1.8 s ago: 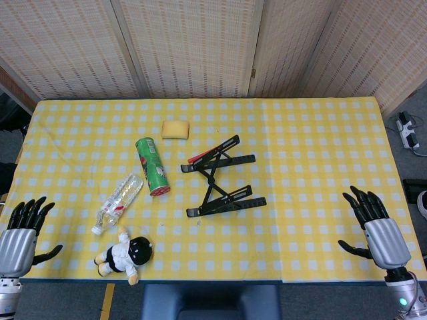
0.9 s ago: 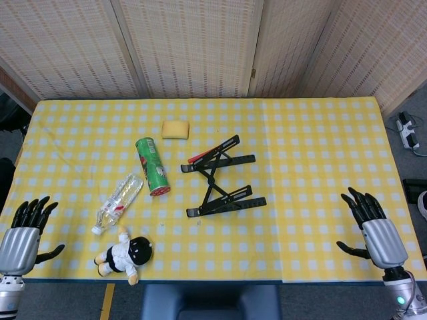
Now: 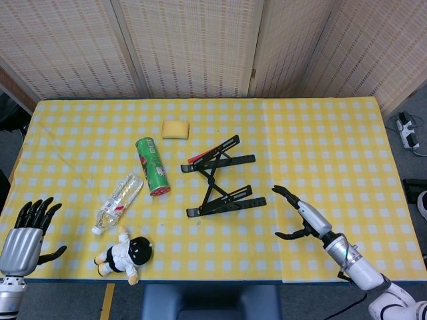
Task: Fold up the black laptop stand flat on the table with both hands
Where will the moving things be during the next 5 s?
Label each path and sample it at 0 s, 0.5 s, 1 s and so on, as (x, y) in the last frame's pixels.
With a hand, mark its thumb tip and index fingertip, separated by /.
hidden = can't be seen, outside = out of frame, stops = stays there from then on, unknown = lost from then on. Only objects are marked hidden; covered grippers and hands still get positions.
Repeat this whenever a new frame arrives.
black folding laptop stand: (222, 179) (222, 179) (218, 183) (213, 185) (214, 186) (214, 187) (214, 187) (214, 187) (213, 187) stops
right robot hand: (275, 233)/(272, 189) (248, 225)/(246, 186) (212, 235)/(203, 189) (190, 239)/(179, 193) (205, 239)/(193, 194) (220, 239)/(207, 207) (213, 235)/(205, 211) (205, 232)/(199, 215) (197, 233)/(193, 217) (201, 231)/(195, 210) (210, 220)/(202, 193)

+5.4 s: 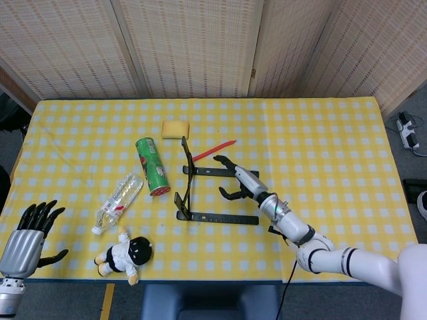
black folding laptop stand: (211, 189) (211, 189) (210, 189) (208, 203) (213, 227) (215, 240) (218, 243) stops
left robot hand: (67, 250)/(65, 208) (66, 250)/(62, 208) (65, 251)/(61, 209) (67, 249)/(63, 207) (78, 243)/(79, 200) (85, 243)/(87, 201) (101, 243)/(108, 201) (129, 249)/(147, 214) (157, 254)/(175, 231) (174, 254)/(185, 239) (178, 253)/(186, 243)
right robot hand: (220, 187)/(213, 158) (208, 173)/(197, 146) (190, 171)/(179, 139) (183, 188)/(171, 162) (185, 221)/(165, 198) (188, 243)/(164, 227) (190, 245)/(169, 225) (207, 240)/(188, 206) (224, 232)/(207, 197) (228, 230)/(213, 196) (231, 229)/(217, 196)

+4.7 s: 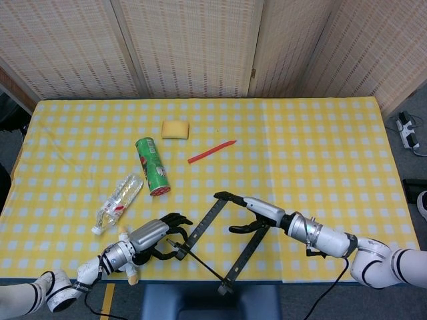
left robot hand: (177, 253)/(186, 241) (178, 253)/(185, 244) (179, 251)/(185, 243) (179, 250)/(184, 244) (177, 247)/(183, 243) (178, 247)/(183, 243) (179, 245)/(183, 241) (179, 239)/(190, 228) (185, 239)/(206, 212) (177, 221)/(191, 197) (171, 224)/(185, 198)
right robot hand: (229, 229)/(214, 196) (232, 228)/(219, 196) (234, 228)/(221, 196) (235, 227)/(222, 195) (236, 227)/(222, 195) (237, 227)/(223, 195) (238, 227)/(223, 195) (240, 227)/(224, 194) (246, 226)/(228, 189) (250, 246)/(225, 196) (256, 240)/(240, 210)

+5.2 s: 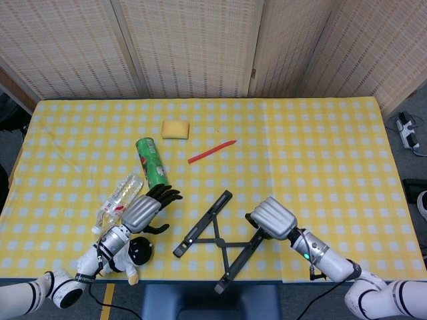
black folding laptop stand: (222, 241) (222, 241) (221, 241) (215, 238) (206, 235) stops
left robot hand: (169, 225)/(182, 198) (165, 227)/(178, 198) (165, 228)/(179, 198) (164, 227)/(177, 197) (162, 225)/(176, 197) (163, 224)/(178, 204) (168, 227)/(180, 212) (170, 229)/(188, 206) (172, 230)/(195, 202) (174, 229)/(198, 200) (180, 230)/(202, 199)
right robot hand: (259, 237)/(246, 216) (263, 235)/(252, 216) (262, 238)/(251, 221) (252, 231)/(242, 214) (240, 223)/(230, 205) (234, 228)/(223, 212) (231, 243)/(221, 229) (228, 251)/(219, 237) (226, 250)/(216, 236) (226, 250)/(215, 236) (222, 249)/(211, 235)

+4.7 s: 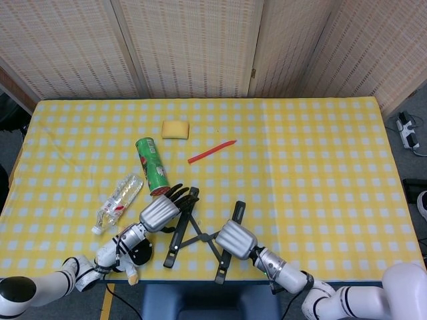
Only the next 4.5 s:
left robot hand: (175, 229)/(199, 199) (183, 231)/(203, 199) (187, 231)/(206, 198) (179, 226)/(197, 189) (167, 217)/(181, 178) (161, 216)/(174, 177) (161, 216)/(173, 177) (159, 214)/(170, 174) (135, 202)/(139, 160) (94, 203)/(90, 160)
right robot hand: (226, 249)/(215, 236) (219, 249)/(208, 235) (213, 249)/(202, 234) (210, 249)/(195, 235) (209, 249)/(187, 236) (210, 248)/(182, 235) (209, 246)/(186, 233) (207, 241)/(184, 226) (252, 225)/(225, 196) (312, 219)/(295, 177)

